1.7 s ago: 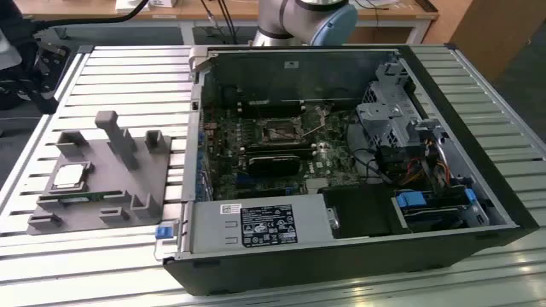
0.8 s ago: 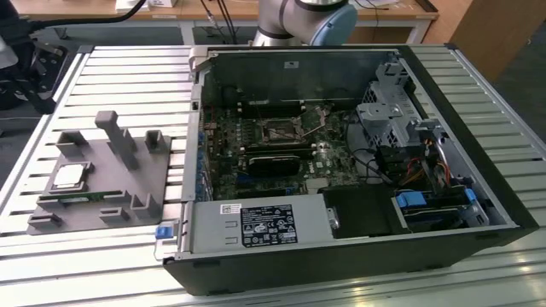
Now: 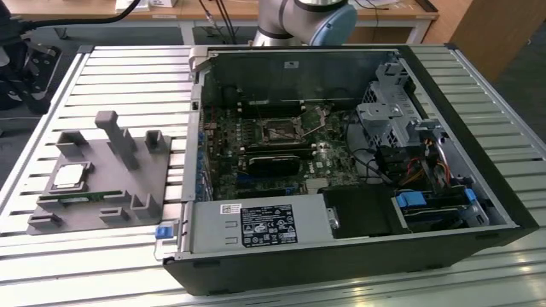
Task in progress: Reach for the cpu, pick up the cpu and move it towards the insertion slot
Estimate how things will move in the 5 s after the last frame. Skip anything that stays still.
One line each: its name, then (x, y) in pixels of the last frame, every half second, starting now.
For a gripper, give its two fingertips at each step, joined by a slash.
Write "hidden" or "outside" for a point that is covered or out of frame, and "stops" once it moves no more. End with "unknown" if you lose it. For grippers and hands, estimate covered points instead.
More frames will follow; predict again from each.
gripper: (44, 110)/(44, 110) (41, 110)/(40, 110) (32, 111)/(32, 111) (25, 112)/(24, 112) (22, 115)/(22, 115) (26, 119)/(23, 119) (38, 123)/(18, 124) (47, 126)/(15, 128) (51, 130)/(15, 132) (53, 134)/(18, 136) (55, 138)/(20, 140)

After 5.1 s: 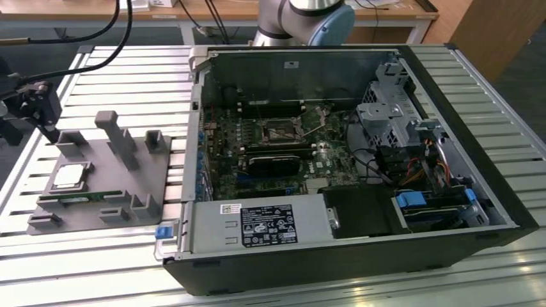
gripper: (55, 139)/(21, 141) (57, 142)/(23, 145) (59, 146)/(26, 148) (61, 150)/(28, 152) (63, 153)/(30, 155) (65, 156)/(33, 158) (67, 159)/(36, 161) (70, 161)/(39, 163) (72, 163)/(41, 166) (74, 165)/(40, 167) (75, 166)/(41, 169)

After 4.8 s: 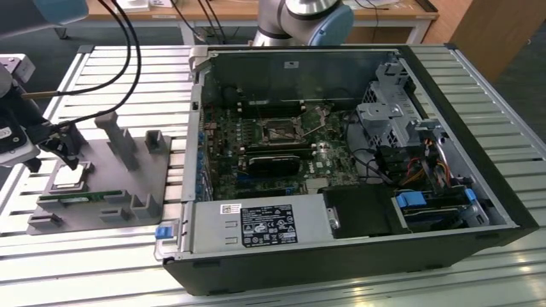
gripper: (75, 166)/(40, 168) (76, 167)/(41, 169) (76, 168)/(42, 170) (77, 169)/(44, 171) (80, 171)/(47, 173) (83, 172)/(50, 174) (84, 173)/(52, 175) (86, 174)/(54, 177) stops

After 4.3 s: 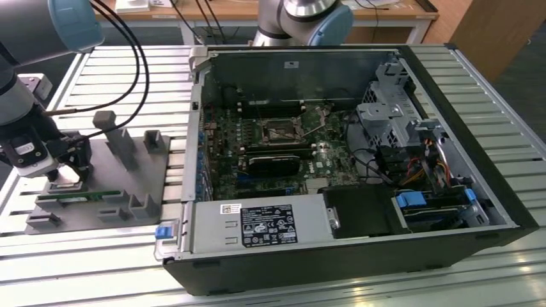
silver square CPU: (68, 174) (67, 173) (66, 172) (65, 171) (64, 170) (61, 168) (58, 165) (55, 162) (53, 161) (51, 158) (48, 155)
gripper: (84, 176)/(57, 178) (83, 175)/(58, 177) (82, 173)/(56, 175) (82, 173)/(56, 175) (81, 172)/(55, 174) (78, 169)/(51, 171) (75, 166)/(49, 168) (74, 164)/(47, 166) (72, 162)/(45, 164) (70, 159)/(42, 161) (67, 157)/(39, 158)

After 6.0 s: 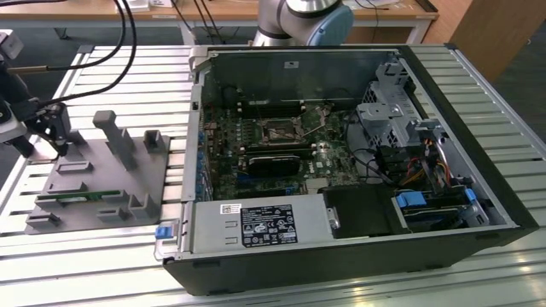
silver square CPU: (44, 150) (41, 148) (39, 145) (36, 142) (33, 139) (30, 136) (28, 134) (25, 130) (20, 125) (15, 121) (8, 114)
gripper: (63, 152)/(34, 154) (61, 150)/(32, 151) (60, 148)/(30, 149) (57, 144)/(27, 146) (53, 140)/(23, 142) (51, 137)/(20, 139) (49, 135)/(18, 137) (46, 132)/(15, 134) (42, 127)/(10, 129) (38, 122)/(5, 123) (33, 116)/outside

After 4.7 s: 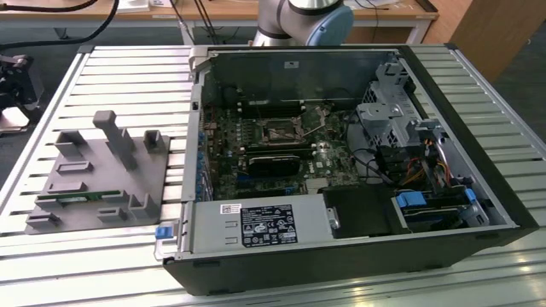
silver square CPU: (11, 118) (5, 111) (1, 105) (1, 98) (0, 93) hidden hidden hidden hidden hidden (2, 69)
gripper: (36, 120)/(3, 121) (31, 114)/outside (25, 107)/outside (19, 99)/outside (11, 90)/outside (3, 82)/outside outside outside (7, 72)/outside (16, 72)/outside (25, 72)/outside

